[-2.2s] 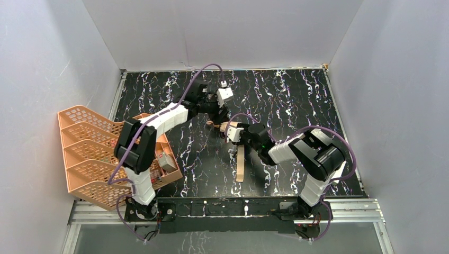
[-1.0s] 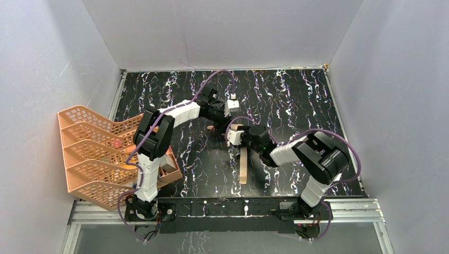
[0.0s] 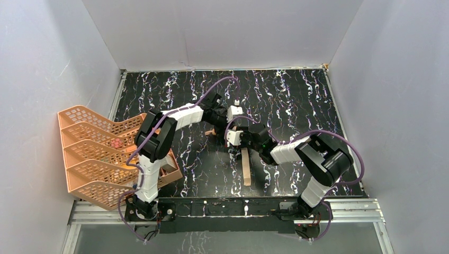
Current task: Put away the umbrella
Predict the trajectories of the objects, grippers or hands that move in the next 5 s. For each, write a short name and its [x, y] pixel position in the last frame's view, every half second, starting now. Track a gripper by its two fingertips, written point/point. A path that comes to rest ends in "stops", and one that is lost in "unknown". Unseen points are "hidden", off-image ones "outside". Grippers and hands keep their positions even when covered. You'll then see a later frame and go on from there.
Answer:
beige folded umbrella: [233, 131] [233, 134] [233, 136] stops
robot's left gripper: [231, 134]/[232, 139] [231, 138]/[232, 143] [230, 138]/[232, 144] [229, 138]/[231, 144] [229, 139]/[231, 144] [228, 140]/[231, 145] [228, 142]/[231, 147] [228, 142]/[230, 148] [229, 141]/[231, 148] [229, 136]/[230, 143] [228, 135]/[229, 141]
robot's right gripper: [240, 136]/[242, 128] [241, 141]/[244, 131] [246, 146]/[256, 140] [245, 157]/[258, 154] [246, 155]/[249, 154] [243, 162]/[243, 162] [233, 171]/[236, 169] [250, 155]/[261, 153] [259, 138]/[270, 135] [243, 128]/[251, 118] [237, 137]/[241, 123]

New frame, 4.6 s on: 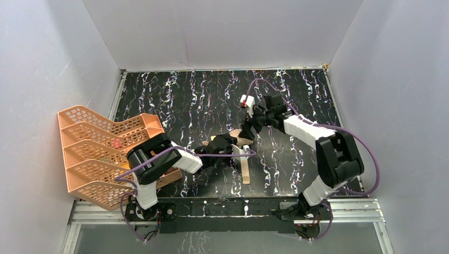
beige folded umbrella: [232, 139] [232, 139] [233, 136] [233, 132] stops
robot's left gripper: [228, 135]/[229, 142] [228, 135]/[228, 141] [227, 134]/[228, 141] [225, 136]/[228, 147] [210, 129]/[219, 140] [219, 119]/[225, 131] [222, 120]/[225, 131] [223, 110]/[226, 121] [235, 116]/[237, 125] [232, 124]/[234, 133] [234, 129]/[235, 134]
robot's right gripper: [238, 135]/[244, 122] [237, 141]/[240, 129] [236, 137]/[237, 133] [235, 136]/[237, 132] [237, 132]/[239, 127] stops

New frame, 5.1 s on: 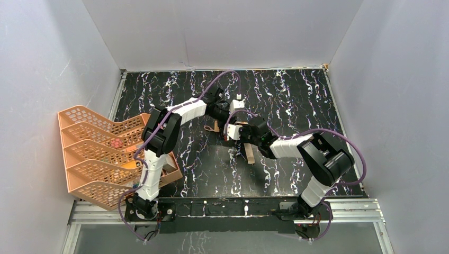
beige folded umbrella: [234, 129] [234, 130] [234, 130] [232, 131] [232, 131] [232, 131] [232, 131] [231, 133] [229, 140] [229, 144] [226, 144]
robot's left gripper: [234, 127]/[235, 134] [233, 129]/[234, 135] [231, 130]/[233, 136] [229, 131]/[232, 136] [229, 131]/[232, 136] [229, 131]/[231, 137] [228, 131]/[231, 136] [227, 135]/[231, 139] [226, 142]/[228, 147] [225, 141]/[228, 147] [222, 141]/[224, 148]
robot's right gripper: [238, 133]/[240, 128] [239, 140]/[241, 128] [242, 143]/[253, 136] [252, 157]/[266, 155] [250, 154]/[262, 152] [249, 154]/[255, 153] [250, 156]/[250, 156] [232, 168]/[232, 168] [238, 177]/[238, 177] [254, 164]/[263, 164] [263, 137]/[276, 137]

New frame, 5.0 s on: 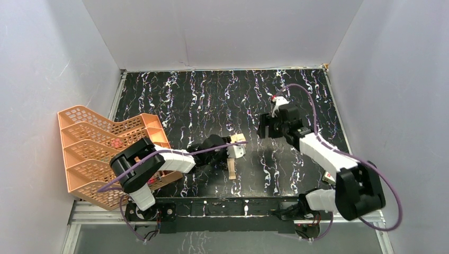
robot's left gripper: [223, 140]/[224, 147] [224, 139]/[226, 146] [225, 139]/[226, 146] [225, 139]/[225, 146] [220, 139]/[224, 149] [197, 130]/[209, 140] [187, 106]/[199, 110] [210, 118]/[218, 127] [220, 135]/[225, 145] [222, 141]/[224, 146] [222, 143]/[224, 148]
robot's right gripper: [256, 131]/[271, 129] [232, 133]/[239, 120] [229, 147]/[230, 134] [231, 150]/[233, 142] [231, 148]/[233, 141] [233, 142]/[235, 134] [232, 142]/[233, 134] [232, 142]/[233, 135] [232, 142]/[232, 135] [232, 143]/[232, 136] [235, 149]/[237, 134]

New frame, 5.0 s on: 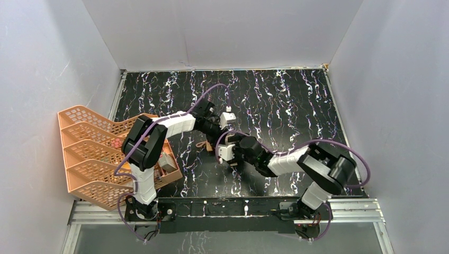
beige folded umbrella: [227, 143] [226, 143] [225, 144] [223, 144] [222, 145] [222, 145] [223, 145] [224, 145] [231, 147] [235, 149] [237, 150]
robot's left gripper: [222, 143]/[224, 148] [219, 142]/[222, 147] [217, 143]/[221, 148] [215, 147]/[221, 150] [215, 147]/[221, 150] [215, 148]/[221, 151] [215, 148]/[222, 151] [218, 148]/[224, 151] [225, 149]/[231, 153] [229, 153]/[235, 157] [229, 154]/[235, 158]
robot's right gripper: [234, 147]/[235, 134] [238, 143]/[250, 130] [244, 157]/[257, 159] [242, 157]/[251, 166] [243, 154]/[248, 161] [239, 147]/[242, 154] [239, 150]/[240, 151] [240, 146]/[240, 146] [243, 146]/[243, 146] [241, 141]/[241, 141] [238, 140]/[238, 140]

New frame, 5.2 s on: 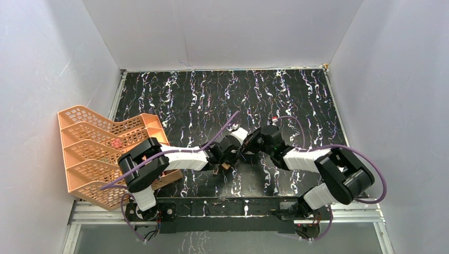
beige folded umbrella: [237, 151] [239, 155] [241, 161] [240, 151] [241, 147] [241, 147] [241, 145] [241, 140] [239, 139] stops
robot's left gripper: [229, 154]/[235, 158] [231, 157]/[237, 162] [233, 162]/[237, 167] [233, 145]/[237, 156] [219, 138]/[228, 149] [202, 154]/[211, 157] [209, 149]/[218, 153] [209, 137]/[217, 140] [190, 128]/[205, 130] [166, 134]/[187, 133] [160, 141]/[182, 139]
robot's right gripper: [238, 140]/[238, 140] [231, 138]/[232, 140] [260, 138]/[263, 141] [268, 141]/[274, 144] [269, 143]/[278, 146] [265, 139]/[275, 140] [259, 144]/[269, 144] [259, 138]/[270, 138] [263, 119]/[276, 118] [270, 125]/[289, 120] [275, 134]/[295, 132]

